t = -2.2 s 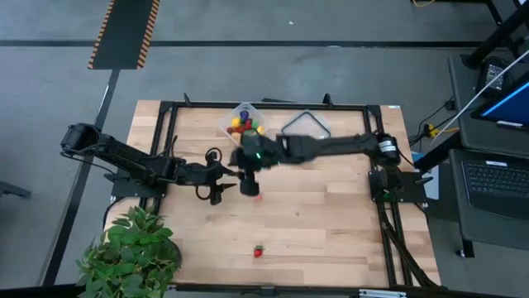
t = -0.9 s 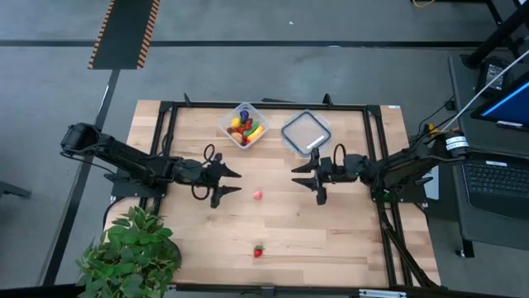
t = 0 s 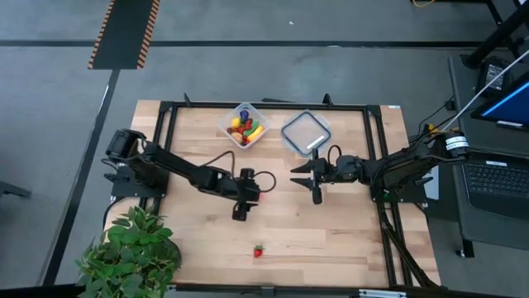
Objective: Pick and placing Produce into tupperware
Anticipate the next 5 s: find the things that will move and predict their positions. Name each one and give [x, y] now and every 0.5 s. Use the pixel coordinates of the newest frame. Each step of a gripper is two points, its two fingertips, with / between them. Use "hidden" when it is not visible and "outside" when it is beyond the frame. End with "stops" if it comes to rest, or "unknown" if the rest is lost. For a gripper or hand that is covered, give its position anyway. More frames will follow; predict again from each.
pink toy peach: [258, 195] hidden hidden hidden hidden [235, 173] [228, 178] [224, 183] [227, 176] [235, 161] [245, 143]
robot's left gripper: [259, 193]/[258, 204] [259, 190]/[257, 201] [260, 192]/[259, 202] [258, 196]/[258, 199] [252, 186]/[252, 189] [238, 173]/[238, 176] [232, 178]/[231, 182] [229, 183]/[227, 186] [231, 175]/[230, 179] [243, 161]/[242, 165] [250, 146]/[251, 149]

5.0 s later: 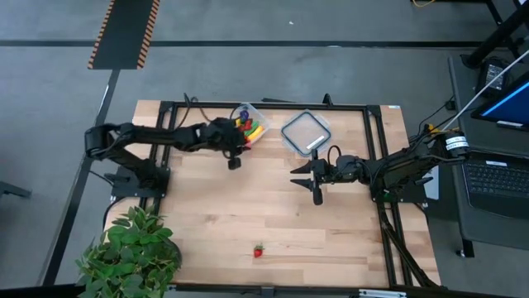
pink toy peach: [245, 143] hidden hidden hidden hidden [252, 118] stops
robot's left gripper: [250, 146]/[251, 149] [253, 127]/[254, 130] [257, 121]/[258, 124] [251, 118]/[252, 120] [251, 117]/[253, 123] [253, 118]/[255, 126] [258, 159]/[258, 167] [262, 193]/[261, 203] [253, 210]/[249, 220] [255, 213]/[254, 223] [255, 227]/[255, 237]
robot's right gripper: [291, 181]/[290, 173] [291, 181]/[290, 173] [291, 181]/[290, 173] [291, 181]/[290, 173] [291, 181]/[290, 173] [291, 181]/[290, 173] [290, 180]/[290, 173] [290, 180]/[290, 172] [290, 181]/[290, 173] [292, 188]/[291, 181] [294, 200]/[292, 192]

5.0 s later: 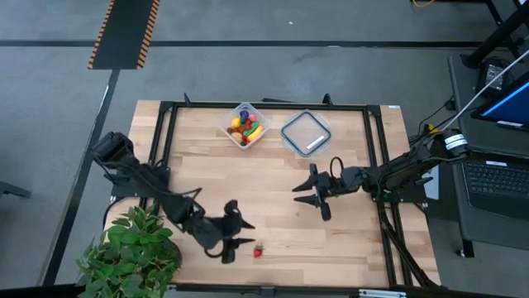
robot's left gripper: [255, 227]/[255, 237] [265, 243]/[265, 254] [259, 255]/[261, 266] [260, 256]/[263, 267] [259, 251]/[263, 261] [254, 255]/[259, 262] [256, 255]/[260, 263] [263, 256]/[265, 262] [264, 251]/[264, 253] [262, 237]/[262, 237] [260, 226]/[260, 226]
robot's right gripper: [294, 200]/[292, 192] [298, 213]/[296, 205] stops

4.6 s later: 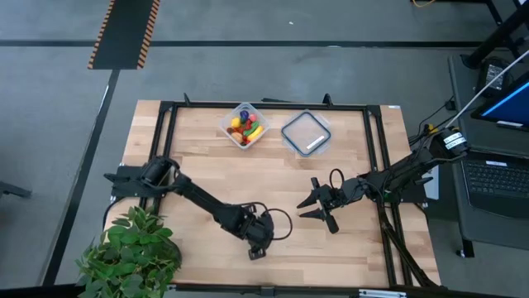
robot's left gripper: [262, 234]/[262, 234] [260, 225]/[260, 226] [260, 243]/[260, 244] [257, 245]/[258, 247] [258, 235]/[260, 244] [246, 231]/[251, 241] [252, 219]/[257, 228] [253, 216]/[258, 225] stops

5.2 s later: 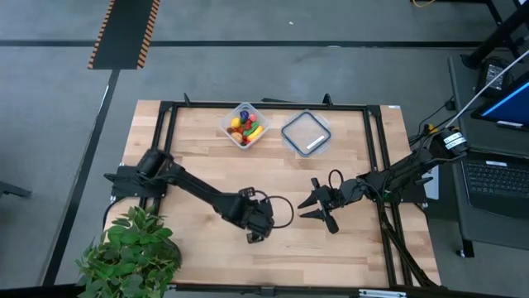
red toy strawberry: hidden hidden [242, 197] [238, 193] [232, 187] [235, 165] [236, 144] [237, 131] [237, 127] hidden hidden
robot's left gripper: [259, 212]/[260, 219] [254, 194]/[256, 202] [248, 196]/[249, 203] [241, 194]/[241, 200] [237, 187]/[236, 193] [239, 164]/[239, 170] [240, 137]/[242, 142] [236, 131]/[239, 136] [244, 128]/[246, 133] [252, 128]/[253, 133] [250, 131]/[252, 137]
robot's right gripper: [300, 217]/[298, 209] [300, 217]/[298, 209] [300, 217]/[298, 209] [300, 217]/[298, 209] [299, 214]/[297, 206] [294, 200]/[293, 192] [291, 183]/[291, 176] stops

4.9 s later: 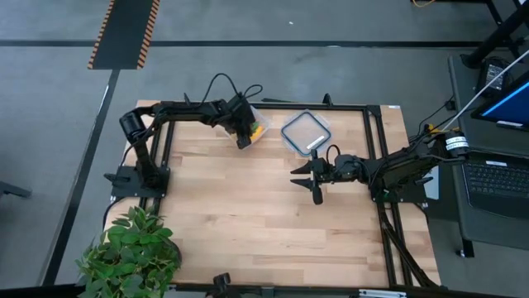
robot's left gripper: [250, 131]/[252, 136] [249, 130]/[253, 141] [256, 150]/[254, 163] [226, 160]/[222, 176] [203, 166]/[197, 183] [206, 171]/[201, 187] [210, 176]/[205, 192] [210, 174]/[206, 190] [211, 169]/[208, 185] stops
robot's right gripper: [291, 181]/[291, 173] [291, 181]/[291, 173] [291, 180]/[291, 172] [311, 180]/[310, 171] [333, 185]/[331, 176] [331, 187]/[329, 179] [330, 188]/[328, 179] [327, 178]/[326, 170] stops

